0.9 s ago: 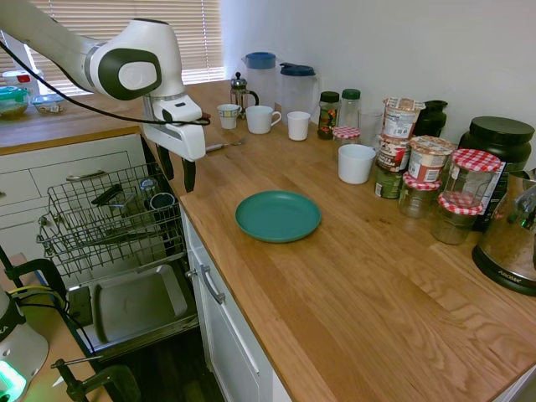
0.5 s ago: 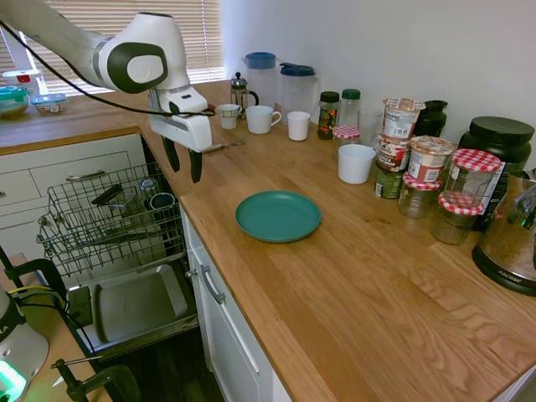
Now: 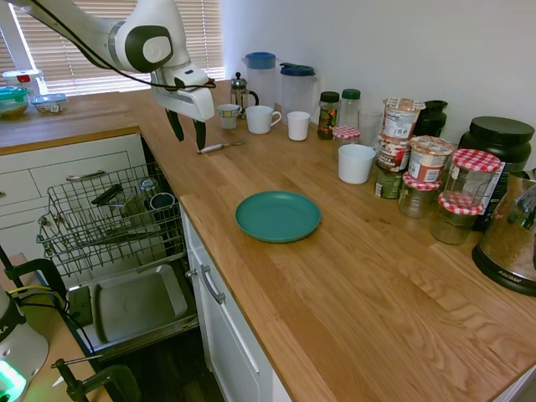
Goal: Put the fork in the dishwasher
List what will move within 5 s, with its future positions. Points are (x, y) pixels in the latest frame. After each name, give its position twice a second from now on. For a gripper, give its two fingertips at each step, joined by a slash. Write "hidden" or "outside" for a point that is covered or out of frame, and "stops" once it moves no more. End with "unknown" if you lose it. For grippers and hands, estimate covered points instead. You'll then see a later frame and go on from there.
fork with white handle: (219, 147) (219, 147) (219, 147) (219, 147) (219, 147) (219, 147) (223, 147) (228, 148) (234, 148) (194, 134) (165, 136)
robot gripper with black fingers: (181, 140)/(201, 150) (203, 130)/(217, 139) (214, 133)/(225, 143) (215, 139)/(225, 148) (218, 140)/(228, 150) (220, 143)/(228, 151) (224, 145)/(230, 151) (230, 147)/(234, 151) (235, 148)/(238, 150) (196, 134)/(199, 136) (168, 136)/(170, 138)

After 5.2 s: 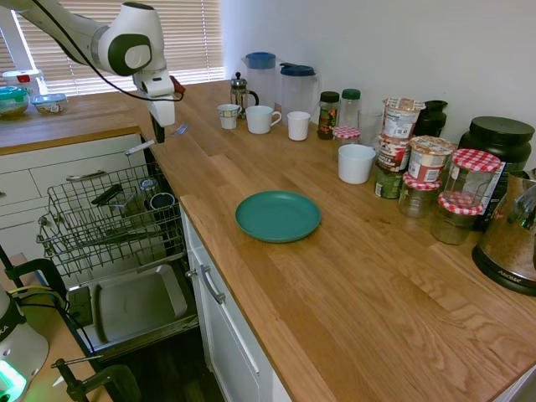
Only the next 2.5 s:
fork with white handle: (156, 141) (121, 171) (98, 202) (108, 225) (118, 239) (117, 240)
robot gripper with black fingers: (158, 141)/(161, 142) (124, 170)/(126, 173) (102, 201)/(104, 203) (111, 222)/(113, 227) (119, 231)/(122, 242) (117, 229)/(123, 243)

